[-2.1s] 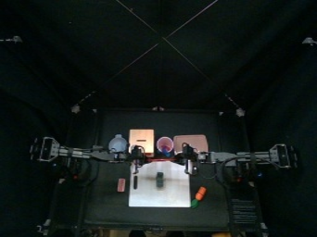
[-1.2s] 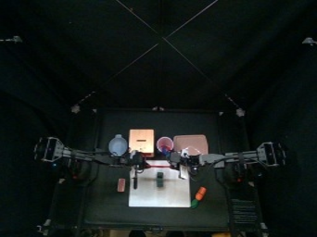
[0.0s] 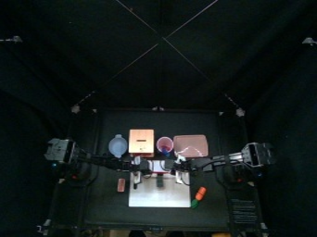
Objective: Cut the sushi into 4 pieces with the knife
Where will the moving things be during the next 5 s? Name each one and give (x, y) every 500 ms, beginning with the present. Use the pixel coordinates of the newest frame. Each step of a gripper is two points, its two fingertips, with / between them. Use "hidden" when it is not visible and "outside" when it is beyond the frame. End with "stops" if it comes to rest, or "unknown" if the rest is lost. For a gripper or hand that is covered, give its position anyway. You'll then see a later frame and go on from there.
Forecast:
red knife: (160, 173) (160, 173) (160, 175) (160, 176) (160, 176) (160, 174) (160, 175) (159, 178) (159, 179) stops
left gripper: (152, 172)/(152, 174) (152, 172)/(152, 174) (151, 174)/(151, 176) (152, 175)/(152, 177) (152, 175)/(152, 177) (152, 173)/(152, 175) (151, 174)/(151, 176) (151, 177)/(151, 179) (151, 178)/(151, 180) stops
right gripper: (168, 172)/(168, 174) (167, 172)/(167, 174) (167, 174)/(167, 176) (167, 175)/(167, 177) (167, 175)/(167, 177) (167, 173)/(167, 175) (168, 174)/(168, 176) (168, 177)/(168, 179) (168, 178)/(168, 180) stops

